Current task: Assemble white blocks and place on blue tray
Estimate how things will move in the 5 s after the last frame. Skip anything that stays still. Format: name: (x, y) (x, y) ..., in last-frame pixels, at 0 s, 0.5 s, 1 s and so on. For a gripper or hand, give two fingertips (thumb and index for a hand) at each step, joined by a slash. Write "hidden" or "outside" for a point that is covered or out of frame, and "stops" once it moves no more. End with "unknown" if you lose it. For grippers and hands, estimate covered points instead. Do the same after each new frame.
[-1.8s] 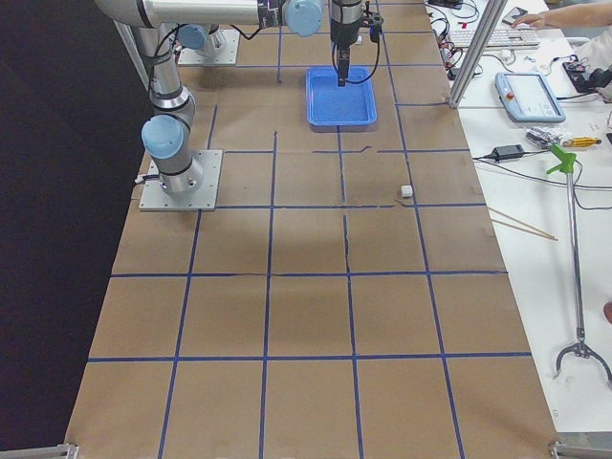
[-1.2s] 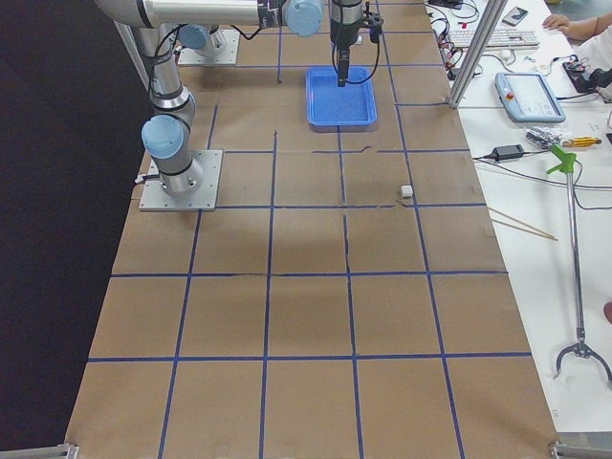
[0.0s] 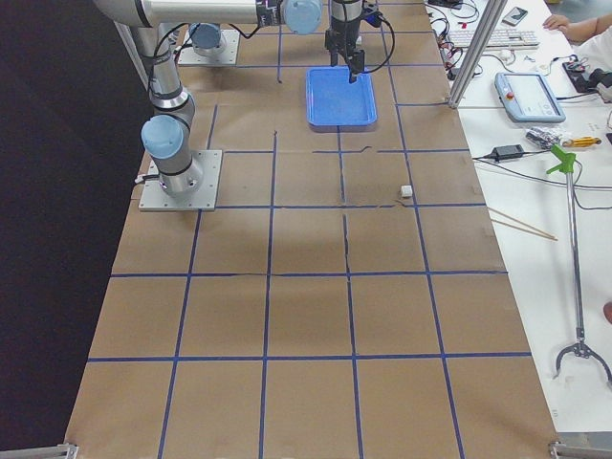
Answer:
white block: (358, 39) hidden hidden hidden hidden (356, 66) (347, 78) (341, 87) (338, 88) (335, 87) hidden
robot's left gripper: (347, 10)/(350, 23) (353, 26)/(355, 38) (356, 32)/(357, 42) (356, 37)/(356, 44) (359, 35)/(359, 39) (361, 49)/(359, 54) (349, 75)/(345, 80) (342, 86)/(336, 90) (342, 86)/(334, 88) (339, 86)/(331, 87) (337, 92)/(329, 92)
robot's right gripper: (336, 66)/(350, 82) (342, 81)/(369, 88) (364, 113)/(394, 116) (395, 141)/(424, 142) (398, 171)/(425, 171) (395, 188)/(420, 186) (394, 192)/(419, 190) (399, 192)/(413, 191) (407, 190)/(417, 189) (413, 174)/(424, 173) (393, 149)/(403, 148)

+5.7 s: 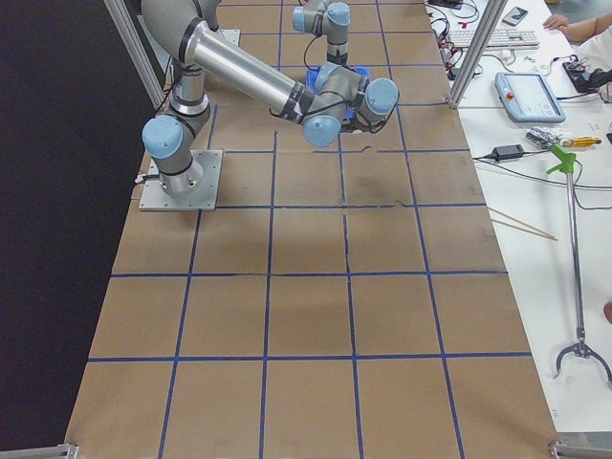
white block: hidden hidden hidden (350, 92) (347, 94) (343, 96) (339, 99) stops
robot's left gripper: (342, 92)/(327, 93) (348, 66)/(326, 67) (338, 25)/(313, 24) (333, 10)/(311, 13) outside/(322, 2) outside outside outside stops
robot's right gripper: (354, 130)/(364, 129) (347, 129)/(357, 128) (347, 119)/(357, 118) (345, 97)/(354, 97) (341, 90)/(350, 90) (335, 97)/(343, 97) (334, 100)/(342, 100) stops

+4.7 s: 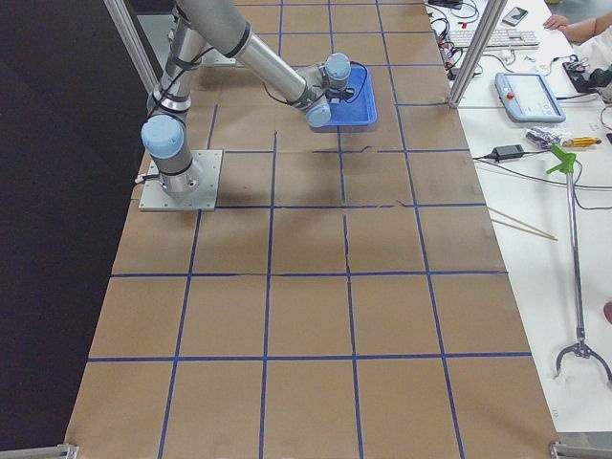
human hand: (549, 29)/(543, 26) (559, 34)/(554, 30) (569, 39)/(565, 34) (582, 51)/(577, 51) (586, 58)/(580, 60) (585, 60)/(581, 62) stops
robot's right gripper: (331, 99)/(339, 100) (330, 99)/(338, 100) (329, 99)/(337, 99) (329, 99)/(337, 100) (329, 100)/(337, 100) (328, 99)/(337, 100) (326, 99)/(339, 99) (325, 97)/(344, 98) (328, 92)/(350, 95) (328, 92)/(351, 99) (340, 83)/(361, 96)

